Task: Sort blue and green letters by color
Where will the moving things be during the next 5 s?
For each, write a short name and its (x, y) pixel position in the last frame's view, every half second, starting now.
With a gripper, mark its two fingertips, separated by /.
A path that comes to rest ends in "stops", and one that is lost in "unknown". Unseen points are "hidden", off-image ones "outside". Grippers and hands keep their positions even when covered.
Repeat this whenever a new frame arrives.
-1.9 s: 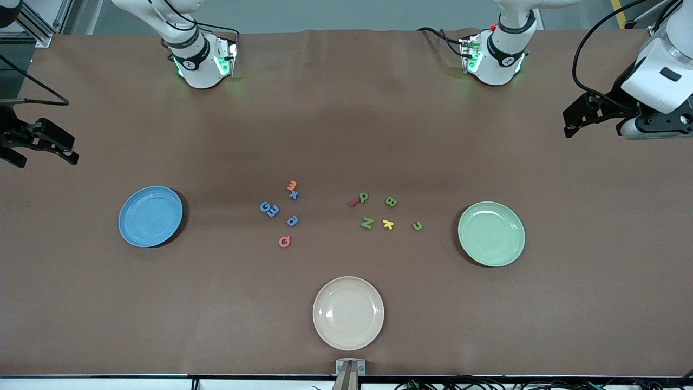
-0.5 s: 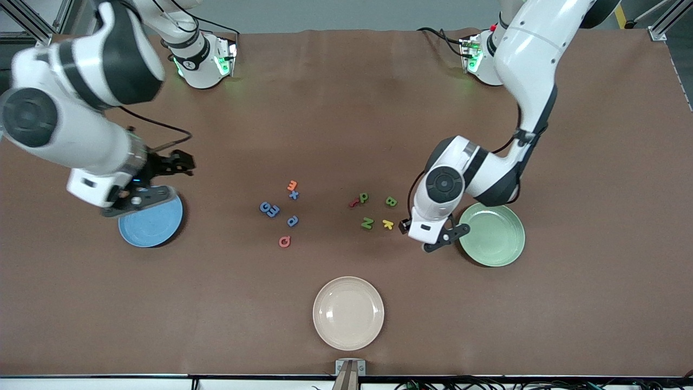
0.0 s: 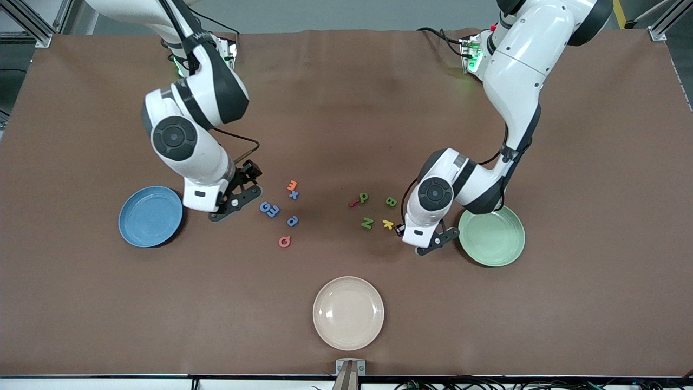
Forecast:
blue letter G: (265, 207) (265, 207) hidden hidden hidden hidden hidden hidden hidden (135, 213) (142, 211)
robot's left gripper: (406, 230)/(423, 220) (408, 229)/(422, 220) (415, 231)/(422, 227) (457, 244)/(464, 240) (490, 235)/(497, 231) (493, 236)/(514, 224) (456, 239)/(482, 223) (393, 235)/(411, 215) (367, 236)/(378, 215) (365, 232)/(374, 214) (370, 232)/(374, 223)
robot's right gripper: (226, 201)/(254, 182) (235, 206)/(258, 186) (247, 205)/(268, 185) (251, 212)/(271, 193) (253, 215)/(272, 197) (256, 216)/(272, 201) (261, 212)/(269, 205) (248, 215)/(256, 208) (175, 224)/(182, 216) (131, 221)/(138, 213) (138, 216)/(145, 208)

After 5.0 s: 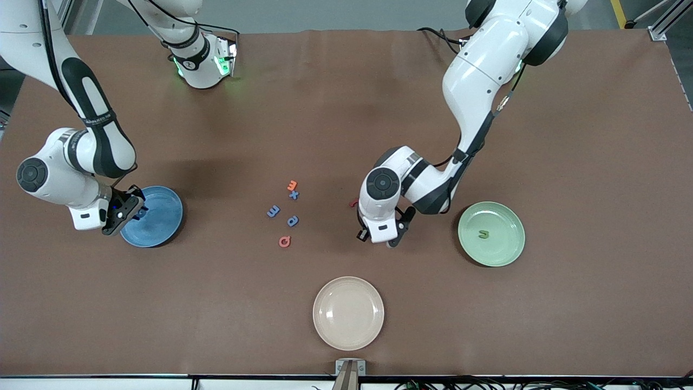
robot's left gripper: (369, 231)/(374, 223) (420, 241)/(427, 232) (477, 239)/(485, 232) (490, 226)/(499, 220) (482, 227)/(491, 221) (465, 234)/(489, 218) (412, 222)/(433, 203) (396, 218)/(415, 196) (389, 212)/(404, 191) (387, 209)/(398, 193) (388, 207)/(396, 195)
robot's right gripper: (138, 217)/(145, 208) (138, 215)/(147, 204) (138, 217)/(152, 203) (168, 218)/(185, 205) (202, 222)/(221, 204) (239, 213)/(259, 192) (256, 213)/(274, 195) (262, 215)/(277, 201) (266, 215)/(281, 202) stops

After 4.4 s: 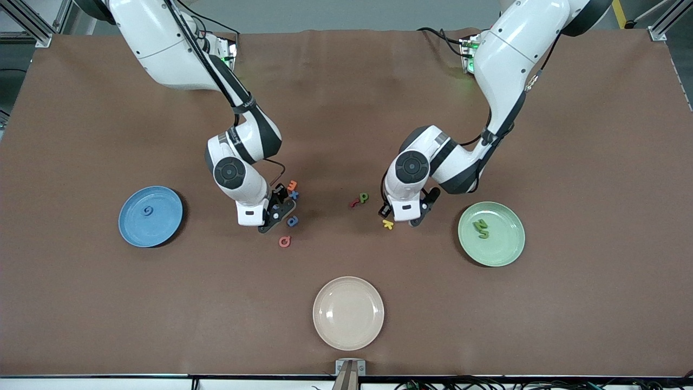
robot's left gripper: (387, 210)/(399, 192) (388, 207)/(397, 194) (388, 206)/(393, 199) (405, 221)/(410, 215) (470, 232)/(477, 227) (485, 223)/(492, 218) (480, 219)/(488, 213) (467, 227)/(487, 212) (418, 218)/(440, 199) (373, 204)/(388, 182) (366, 200)/(377, 178)
robot's right gripper: (268, 216)/(282, 203) (270, 216)/(280, 207) (270, 216)/(279, 208) (241, 217)/(250, 209) (196, 222)/(205, 213) (155, 229)/(164, 219) (160, 227)/(167, 217) (163, 226)/(171, 213) (155, 231)/(172, 207) (186, 219)/(211, 203) (240, 206)/(269, 202)

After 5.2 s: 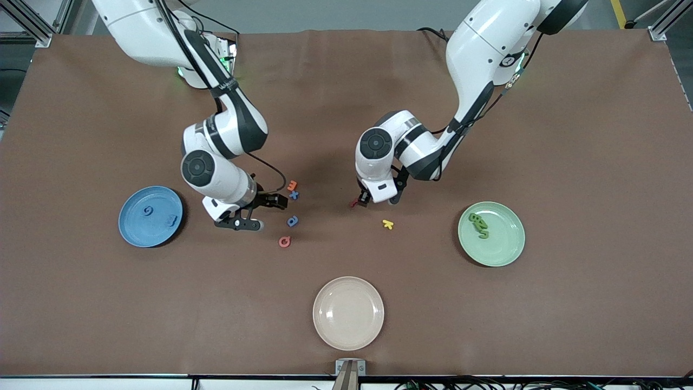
robot's left gripper: (366, 199)/(374, 178) (362, 202)/(369, 182) (363, 204)/(370, 185) (362, 203)/(368, 186) (366, 205)/(370, 196) (400, 221)/(406, 211) (474, 230)/(482, 221) (485, 224)/(494, 216) (479, 223)/(488, 216) (475, 230)/(491, 215) (482, 241)/(503, 221)
robot's right gripper: (255, 204)/(283, 206) (277, 211)/(302, 219) (274, 220)/(301, 227) (281, 219)/(302, 224) (284, 220)/(300, 223) (288, 221)/(298, 223) (288, 221)/(297, 224) (263, 218)/(273, 219) (205, 212)/(215, 212) (174, 212)/(183, 210) (154, 213)/(162, 211)

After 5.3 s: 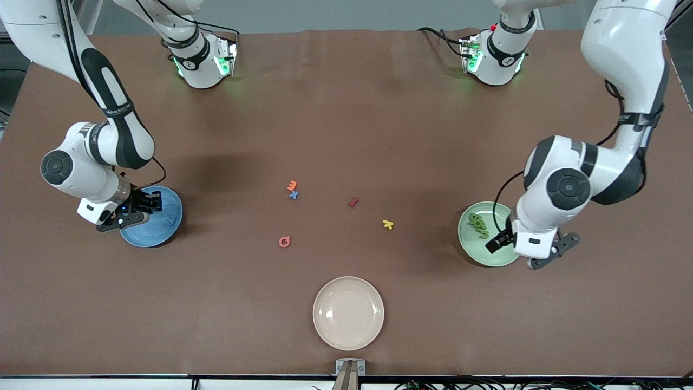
robot's left gripper: (495, 246)/(521, 228) (535, 246)/(570, 231) (551, 204)/(595, 195) (584, 159)/(629, 155) (579, 141)/(624, 138) (579, 143)/(623, 140) (583, 150)/(627, 146) (580, 152)/(625, 149) (577, 152)/(622, 149) stops
robot's right gripper: (152, 210)/(160, 208) (147, 210)/(166, 205) (162, 210)/(187, 204) (211, 203)/(239, 199) (252, 195)/(278, 199) (275, 196)/(299, 204) (289, 191)/(309, 197) (293, 194)/(305, 198) (296, 196)/(302, 198) (267, 206)/(274, 208) (205, 218)/(213, 218)

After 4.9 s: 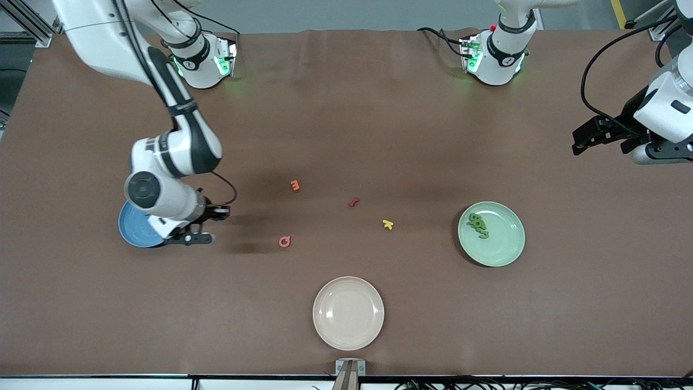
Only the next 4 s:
robot's right gripper: (216, 216)/(224, 216) (150, 226)/(158, 224) (139, 229)/(147, 226) (143, 231)/(151, 228) (143, 231)/(153, 228) (137, 233)/(156, 227) (120, 223)/(151, 218) (89, 187)/(125, 186) (43, 137)/(86, 138)

